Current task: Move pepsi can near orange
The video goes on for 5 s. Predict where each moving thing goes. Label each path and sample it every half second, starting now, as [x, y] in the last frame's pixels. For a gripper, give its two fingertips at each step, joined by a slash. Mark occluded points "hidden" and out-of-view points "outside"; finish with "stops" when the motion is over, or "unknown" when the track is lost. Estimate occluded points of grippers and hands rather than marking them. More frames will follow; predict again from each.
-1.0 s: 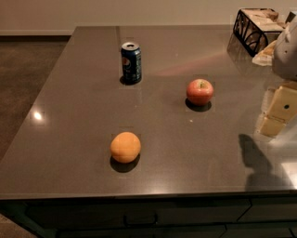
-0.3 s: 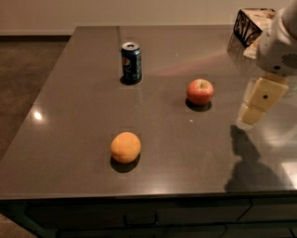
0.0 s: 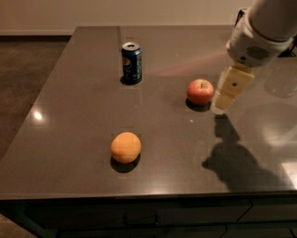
blue pepsi can: [131, 63] [131, 63] [131, 63] [131, 63] [131, 63] [131, 63] [131, 63] [131, 63] [133, 62] [139, 70] [143, 83]
robot gripper: [216, 112]/[220, 86] [183, 95]/[188, 73] [160, 86]/[167, 67] [143, 81]/[151, 62] [129, 79]/[139, 59] [120, 76]/[130, 58] [117, 73]/[126, 55] [122, 67]/[127, 57] [124, 66]/[128, 55] [133, 75]/[134, 61] [139, 88]/[138, 70]

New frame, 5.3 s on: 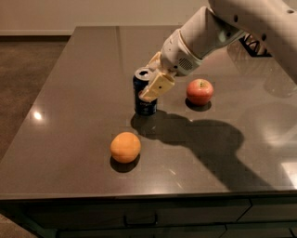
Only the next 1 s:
blue pepsi can: [145, 92] [142, 99] [140, 104]
robot gripper: [142, 98]/[141, 76] [140, 105]/[138, 82] [139, 111]/[135, 85]

